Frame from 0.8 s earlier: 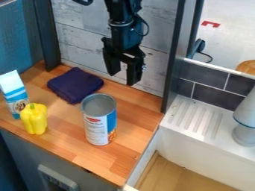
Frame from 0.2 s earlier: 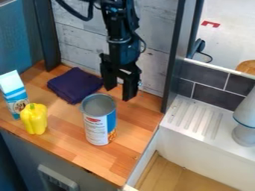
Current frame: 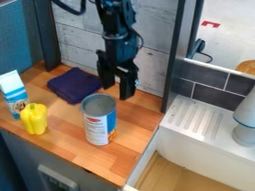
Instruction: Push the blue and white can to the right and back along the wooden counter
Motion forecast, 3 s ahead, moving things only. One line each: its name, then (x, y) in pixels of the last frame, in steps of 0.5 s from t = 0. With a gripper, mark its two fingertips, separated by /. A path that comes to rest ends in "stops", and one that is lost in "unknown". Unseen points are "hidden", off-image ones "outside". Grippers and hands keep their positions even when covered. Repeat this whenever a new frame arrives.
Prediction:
blue and white can: (99, 119) (99, 119) (99, 119) (99, 119) (105, 118) (115, 114) (128, 106)
black robot gripper: (107, 89)/(124, 99) (79, 93)/(97, 109) (53, 118)/(68, 137) (50, 133)/(64, 153) (72, 130)/(86, 148) (91, 122)/(105, 138) (105, 114)/(121, 128)

